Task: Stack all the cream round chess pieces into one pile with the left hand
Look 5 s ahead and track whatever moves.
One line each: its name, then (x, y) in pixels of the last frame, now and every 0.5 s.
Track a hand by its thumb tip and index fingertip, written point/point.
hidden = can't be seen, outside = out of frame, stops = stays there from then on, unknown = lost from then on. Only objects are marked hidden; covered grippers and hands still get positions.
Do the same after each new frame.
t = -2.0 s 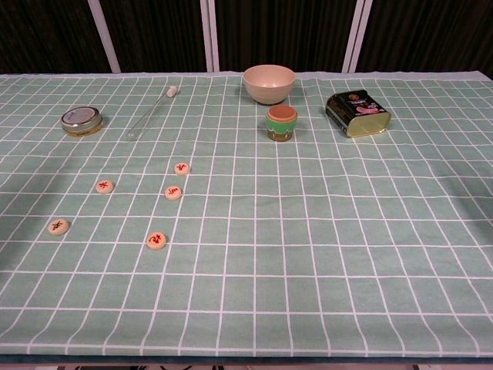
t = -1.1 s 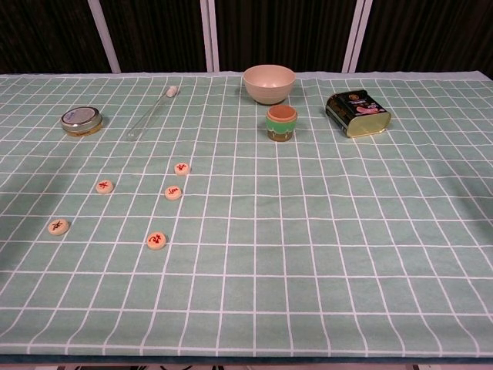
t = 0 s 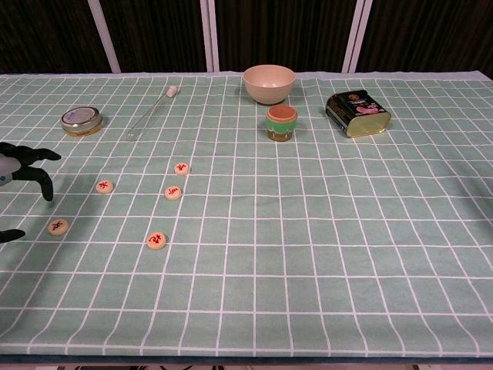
cream chess piece with black character: (59, 227) (59, 226) (59, 225) (62, 215) (85, 171) (98, 174) (106, 181) (102, 181) stops
left robot hand: (22, 233)/(49, 198) (52, 234)/(69, 211) (56, 236)/(70, 218) (60, 225)/(72, 206) (84, 179)/(95, 164) (98, 183)/(107, 167) (106, 190)/(115, 174) (102, 190)/(112, 174) (100, 192)/(112, 176) (97, 189)/(112, 171) (135, 186)/(150, 165)

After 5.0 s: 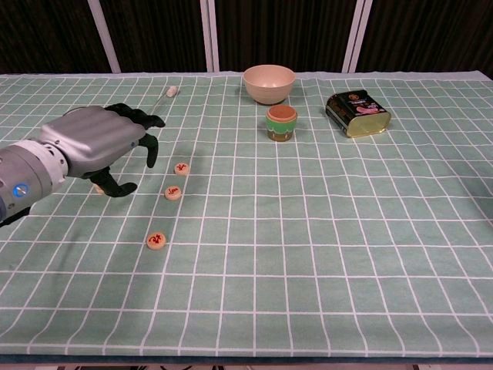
cream chess piece with red character: (173, 193) (173, 193) (172, 193) (171, 192) (145, 173) (92, 158) (87, 171) (96, 177) stops
left robot hand: (135, 186)/(150, 165) (157, 195)/(169, 177) (166, 199)/(177, 183) (165, 199)/(176, 184) (139, 180)/(150, 165) (86, 164)/(96, 149) (81, 178)/(92, 163) (89, 184)/(101, 169) (92, 185)/(104, 169) (92, 184)/(106, 167) (99, 177)/(115, 155)

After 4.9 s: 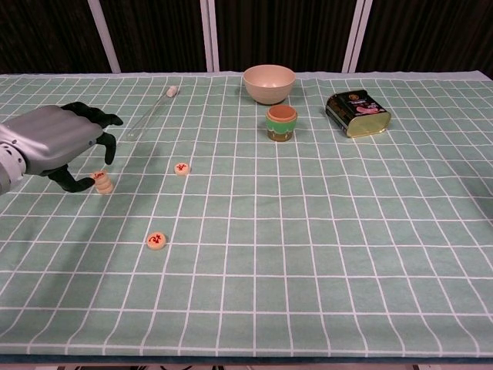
cream chess piece with red character: (182, 169) (182, 169) (182, 169) (182, 169) (182, 169) (183, 171) (163, 156) (103, 157) (83, 165) (91, 168) (95, 170)
left robot hand: (92, 181)/(109, 162) (123, 160)/(142, 129) (155, 170)/(171, 143) (173, 177)/(185, 153) (178, 179)/(187, 162) (180, 180)/(188, 165) (161, 164)/(170, 150) (100, 166)/(111, 151) (79, 173)/(92, 158) (87, 177)/(99, 161) (91, 179)/(103, 163)

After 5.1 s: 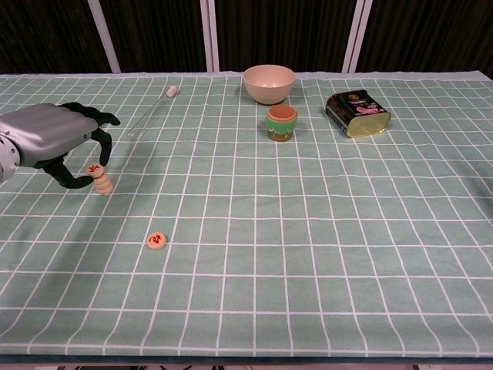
cream chess piece with red character: (156, 240) (156, 240) (156, 240) (156, 240) (156, 240) (156, 240) (156, 240) (155, 241) (150, 223) (128, 183) (90, 154)
left robot hand: (92, 180)/(103, 163) (93, 181)/(107, 166) (100, 183)/(119, 161) (122, 212)/(148, 181) (131, 237)/(156, 210) (139, 247)/(162, 224) (146, 248)/(166, 229) (148, 250)/(165, 233) (144, 232)/(160, 216) (123, 193)/(136, 175) (87, 163)/(98, 145)

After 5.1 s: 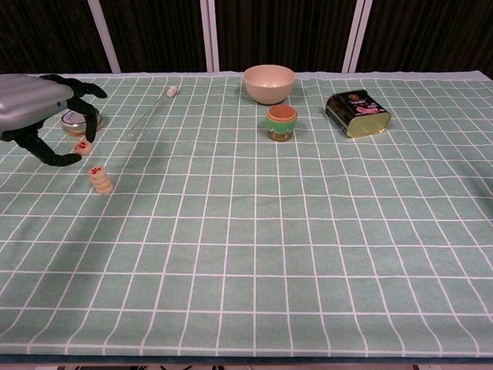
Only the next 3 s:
cream chess piece with red character: (82, 148) (92, 161) (95, 165) stops
left robot hand: (79, 156)/(90, 140) (89, 170)/(100, 153) (92, 173)/(102, 157) (89, 175)/(100, 159) (90, 175)/(102, 159) (89, 163)/(109, 138) outside

